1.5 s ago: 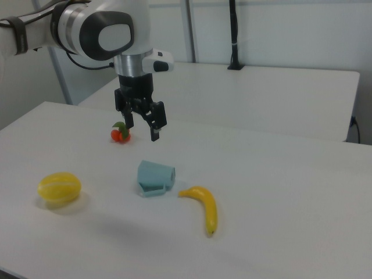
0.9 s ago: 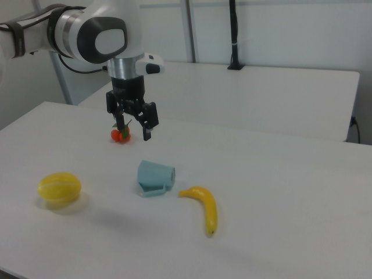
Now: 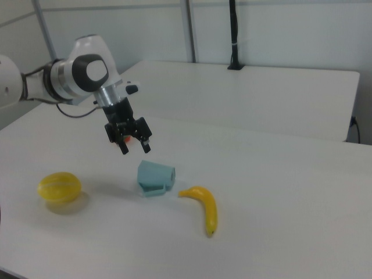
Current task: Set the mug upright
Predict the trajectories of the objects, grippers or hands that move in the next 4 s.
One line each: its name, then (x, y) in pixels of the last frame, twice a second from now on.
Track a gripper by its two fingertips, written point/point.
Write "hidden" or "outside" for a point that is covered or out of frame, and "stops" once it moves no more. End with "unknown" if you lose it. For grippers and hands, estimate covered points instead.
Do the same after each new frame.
light blue mug: (156, 177) (156, 177) (152, 174) (147, 170) (146, 168) (151, 167) (156, 166) stops
robot gripper: (126, 153)/(147, 152) (139, 167)/(159, 162) (142, 166)/(156, 163) (145, 164)/(153, 163) (149, 162)/(152, 163) (153, 161)/(157, 162) (158, 159)/(162, 160) (153, 146)/(164, 151) (142, 127)/(164, 137)

